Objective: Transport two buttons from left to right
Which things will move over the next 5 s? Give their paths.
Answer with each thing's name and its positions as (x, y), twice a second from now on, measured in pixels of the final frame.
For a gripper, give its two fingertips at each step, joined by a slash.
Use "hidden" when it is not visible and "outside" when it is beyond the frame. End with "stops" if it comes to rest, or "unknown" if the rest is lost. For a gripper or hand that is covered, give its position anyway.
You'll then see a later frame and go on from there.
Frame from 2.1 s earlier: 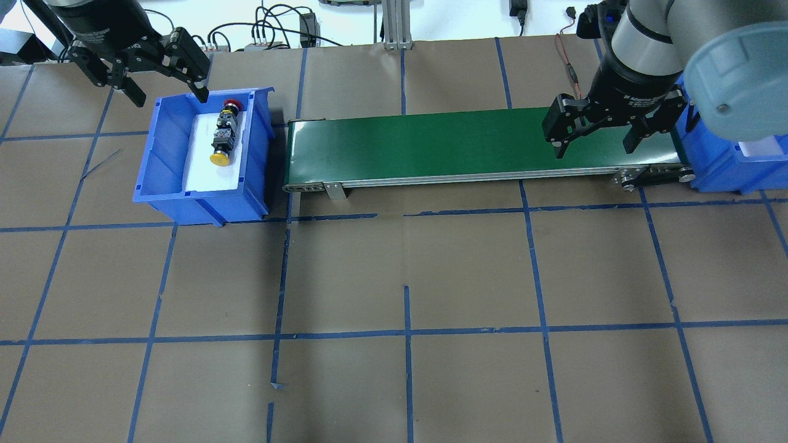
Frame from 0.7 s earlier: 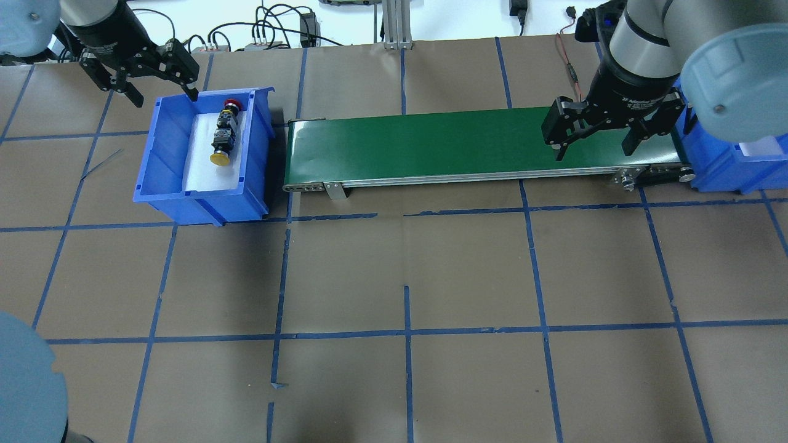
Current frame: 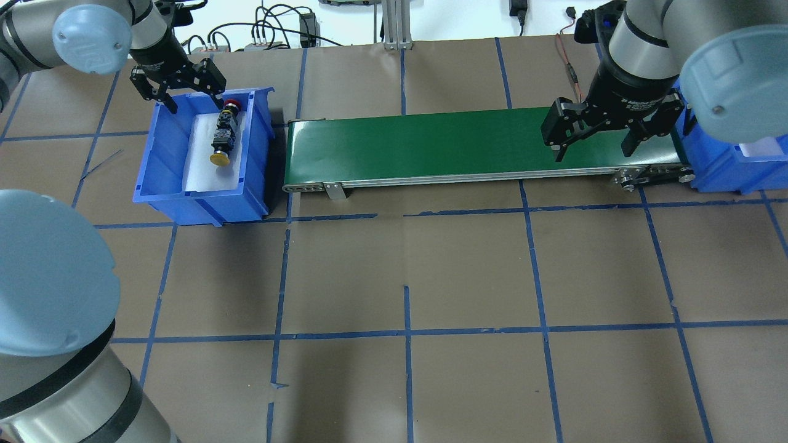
red push button: (228, 116) (228, 116) (226, 113) (224, 111) (222, 108) (225, 88) (231, 63) (298, 90) (330, 115) (343, 126) (352, 130)
robot's left gripper: (177, 110)/(219, 106) (191, 114)/(231, 110) (200, 121)/(239, 117) (207, 125)/(241, 122) (218, 121)/(232, 119) (193, 91)/(209, 89) (221, 79)/(238, 77) (294, 105)/(311, 102) (328, 128)/(344, 126) (324, 131)/(350, 126) (239, 93)/(284, 89)

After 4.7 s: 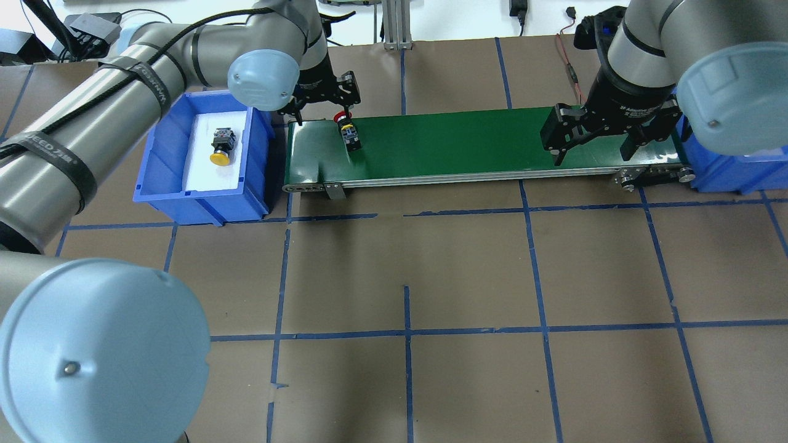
red push button: (347, 130) (355, 130) (362, 130) (369, 129) (377, 129) (382, 129) (389, 128) (398, 128) (405, 128) (413, 127) (420, 127)
yellow push button: (222, 146) (222, 146) (222, 146) (222, 146) (222, 146) (222, 146) (221, 146) (217, 141) (210, 131) (204, 124) (205, 111)
robot's left gripper: (302, 121)/(342, 115) (201, 85)/(246, 83) (176, 99)/(214, 99) (204, 122)/(226, 121) (207, 130)/(232, 130) (207, 133)/(234, 132) (210, 137)/(236, 136) (209, 131)/(226, 130) (203, 120)/(220, 119) (195, 110)/(214, 110) (190, 98)/(210, 98)
robot's right gripper: (558, 161)/(621, 156) (558, 161)/(621, 157) (558, 161)/(621, 157) (558, 161)/(621, 157) (558, 161)/(621, 156) (558, 161)/(621, 157) (556, 170)/(618, 166) (556, 172)/(617, 167) (556, 171)/(617, 167) (556, 166)/(618, 161) (549, 147)/(608, 143)

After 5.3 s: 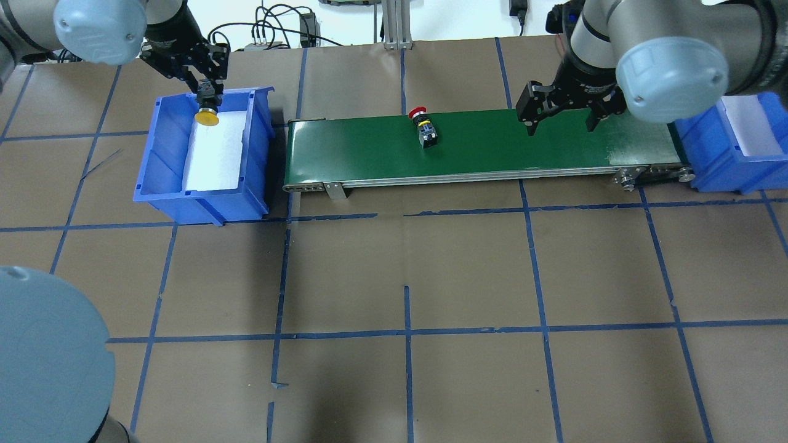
red push button: (424, 127) (430, 127) (438, 126) (445, 126) (454, 124) (464, 123) (476, 121) (545, 105) (652, 100) (754, 107) (782, 108)
yellow push button: (207, 105) (260, 104) (310, 119) (308, 128) (312, 131) (317, 133) (322, 135) (329, 135) (336, 135) (343, 134) (350, 134)
robot's left gripper: (200, 89)/(220, 90) (259, 91)/(279, 89) (299, 106)/(318, 105) (299, 115)/(317, 114) (296, 123)/(315, 122) (266, 116)/(307, 113) (216, 93)/(266, 90) (195, 78)/(251, 73) (187, 90)/(244, 84) (181, 109)/(239, 102) (186, 107)/(243, 98)
robot's right gripper: (532, 132)/(586, 129) (473, 120)/(520, 114) (452, 121)/(497, 114) (444, 124)/(487, 117) (441, 124)/(483, 117) (447, 124)/(478, 119) (467, 123)/(481, 120) (536, 107)/(550, 103) (642, 97)/(656, 91) (747, 107)/(761, 101) outside

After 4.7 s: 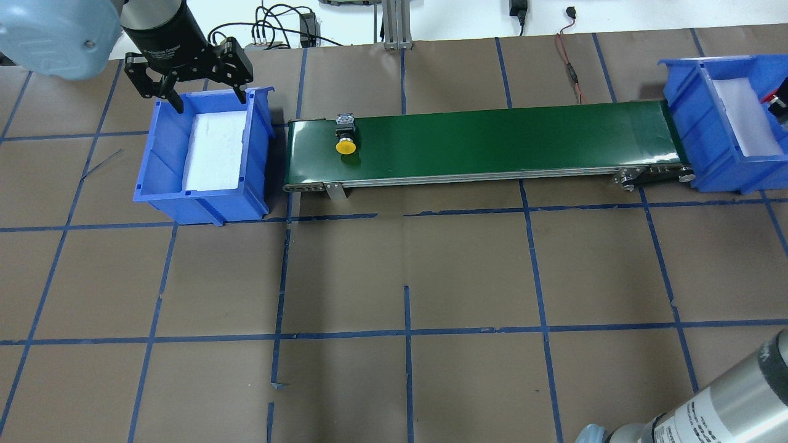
red push button: (779, 107) (784, 109) (772, 119) (764, 123) (756, 124) (749, 126) stops
yellow push button: (346, 134) (352, 134) (358, 133) (366, 133) (373, 133) (380, 133) (387, 132) (395, 132) (400, 132) (407, 131) (414, 131)
robot's left gripper: (184, 109)/(241, 100) (188, 108)/(245, 103) (194, 119)/(249, 118) (209, 120)/(263, 115) (208, 115)/(261, 109) (201, 117)/(255, 110) (194, 118)/(249, 111) (199, 122)/(255, 114) (210, 130)/(265, 117) (199, 122)/(255, 110) (194, 121)/(250, 109)
robot's right gripper: (774, 111)/outside (784, 113)/outside (766, 119)/(779, 113) (757, 121)/(770, 115) (745, 122)/(758, 116) (740, 124)/(753, 118) (737, 127)/(753, 121) (736, 124)/(768, 110) (761, 99)/outside (729, 63)/(767, 41) (621, 67)/(660, 50)

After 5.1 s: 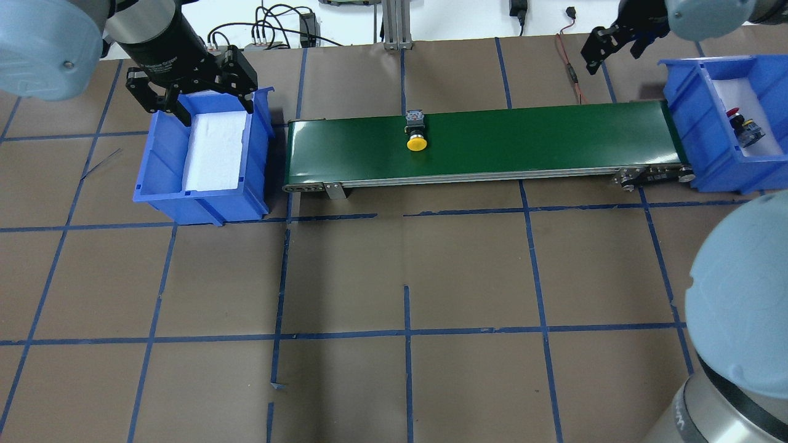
yellow push button: (416, 130) (422, 130) (428, 129) (435, 129) (442, 129) (449, 128) (453, 128) (526, 111) (622, 102) (703, 100) (754, 96)
robot's left gripper: (193, 121)/(250, 109) (193, 125)/(250, 113) (184, 122)/(241, 113) (175, 118)/(233, 110) (170, 119)/(229, 111) (171, 120)/(229, 111) (171, 120)/(230, 111) (173, 119)/(231, 110) (171, 116)/(229, 107) stops
robot's right gripper: (597, 70)/(638, 54) (519, 93)/(563, 87) (469, 106)/(512, 102) (446, 106)/(488, 104) (424, 112)/(463, 111) (428, 116)/(463, 113) (447, 115)/(465, 112) (503, 100)/(521, 96) (599, 90)/(616, 84) (695, 90)/(712, 82) (766, 85)/(782, 76)

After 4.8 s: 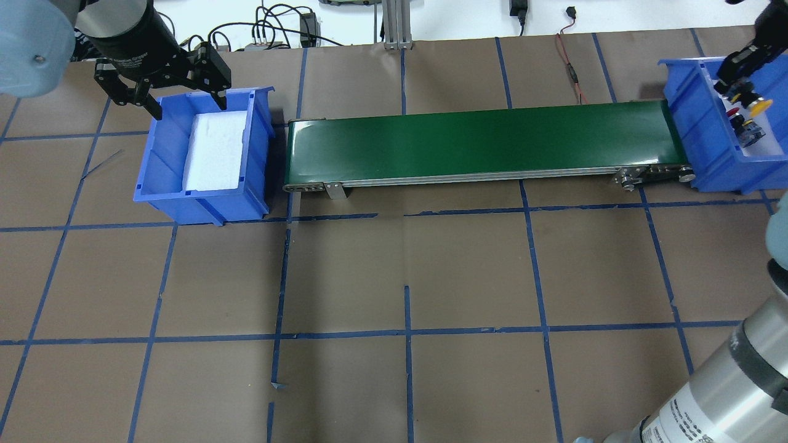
yellow push button: (749, 98) (766, 92) (759, 90) (736, 92) (732, 94) (731, 96) (729, 99) (724, 100) stops
robot's right gripper: (753, 87)/(770, 78) (763, 81)/(779, 72) (726, 78)/(740, 69) (708, 81)/(721, 73) (708, 86)/(721, 77) (708, 87)/(722, 78) (706, 89)/(722, 79) (703, 85)/(732, 67) (719, 64)/(753, 43) (679, 47)/(712, 23) (573, 46)/(611, 30)

